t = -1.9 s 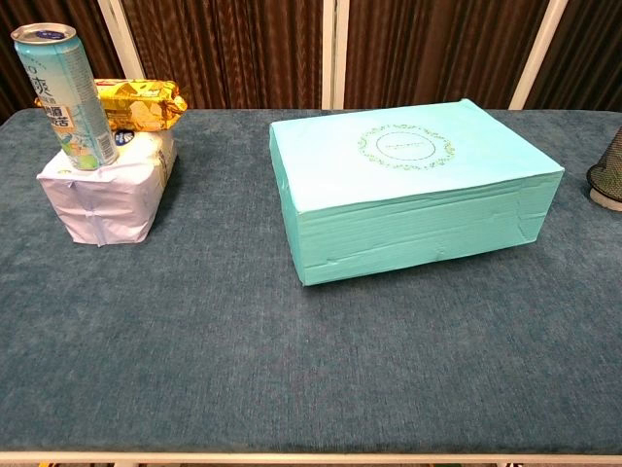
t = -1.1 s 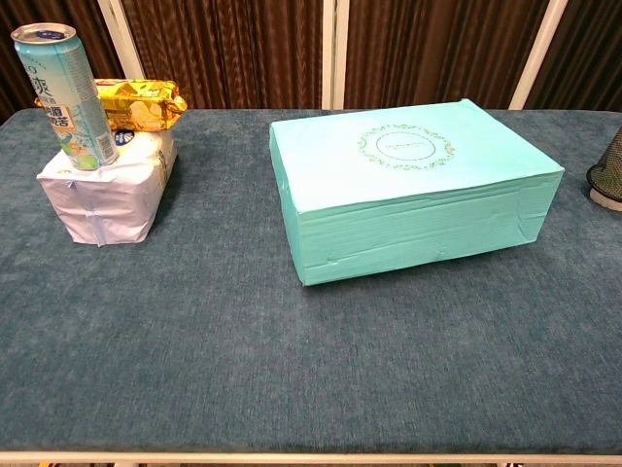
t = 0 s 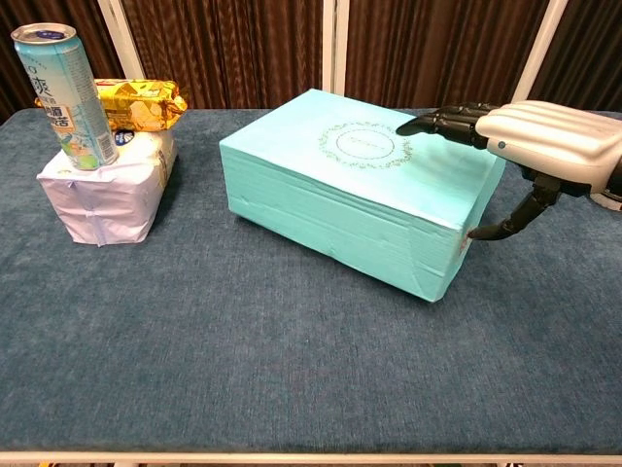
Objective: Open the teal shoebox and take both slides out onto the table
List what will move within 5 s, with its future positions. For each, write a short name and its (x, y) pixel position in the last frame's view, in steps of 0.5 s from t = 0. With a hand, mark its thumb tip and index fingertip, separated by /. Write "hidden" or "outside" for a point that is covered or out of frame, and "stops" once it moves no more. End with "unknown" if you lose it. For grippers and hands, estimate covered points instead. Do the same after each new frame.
teal shoebox: (364, 190) (364, 191) (361, 190) (353, 187) (363, 132) (384, 125) (375, 151) (371, 161) stops
right robot hand: (468, 234)/(397, 131) (496, 221)/(429, 126) (483, 205)/(433, 145) (471, 189)/(440, 144) (485, 138)/(483, 90) (507, 64)/(505, 90) (516, 20)/(509, 26) (465, 98)/(441, 61) (414, 176)/(379, 115) (404, 181)/(368, 118) (399, 193)/(360, 133)

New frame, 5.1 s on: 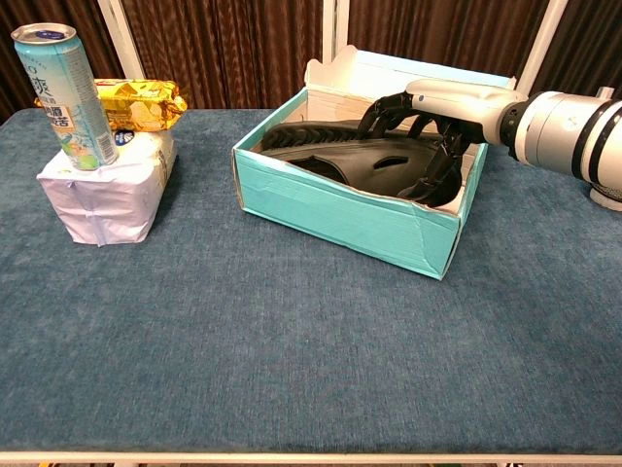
black slide sandal: (358, 175) (357, 174) (356, 179) (358, 165) (340, 94) (261, 167) (185, 262) (190, 253) stops
right robot hand: (398, 197)/(358, 137) (392, 199)/(350, 137) (372, 197)/(348, 140) (366, 182)/(352, 132) (359, 110)/(357, 45) (294, 186)/(283, 111) (218, 277)/(200, 206) (247, 189)/(201, 77) (366, 136)/(326, 43) (356, 169)/(323, 118) (352, 169)/(318, 118)

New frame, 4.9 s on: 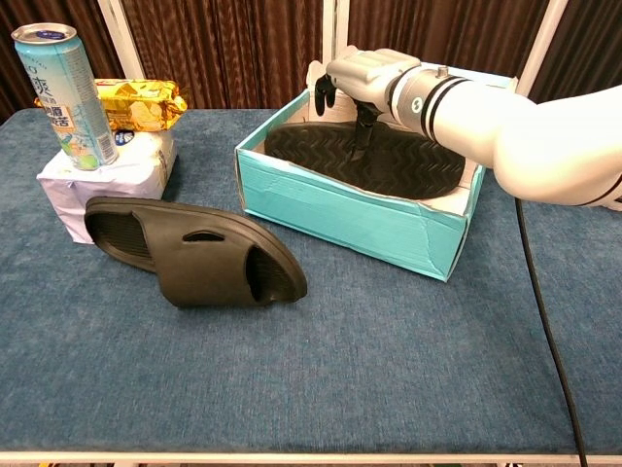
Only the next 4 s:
black slide sandal: (365, 161) (363, 165) (355, 117) (375, 70) (418, 196) (428, 280) (407, 295) stops
right robot hand: (352, 163)/(320, 115) (354, 190)/(312, 130) (336, 135)/(305, 66) (350, 63)/(327, 10) (403, 207)/(352, 108) (430, 305)/(344, 190) (437, 325)/(301, 238) (494, 215)/(400, 84) outside

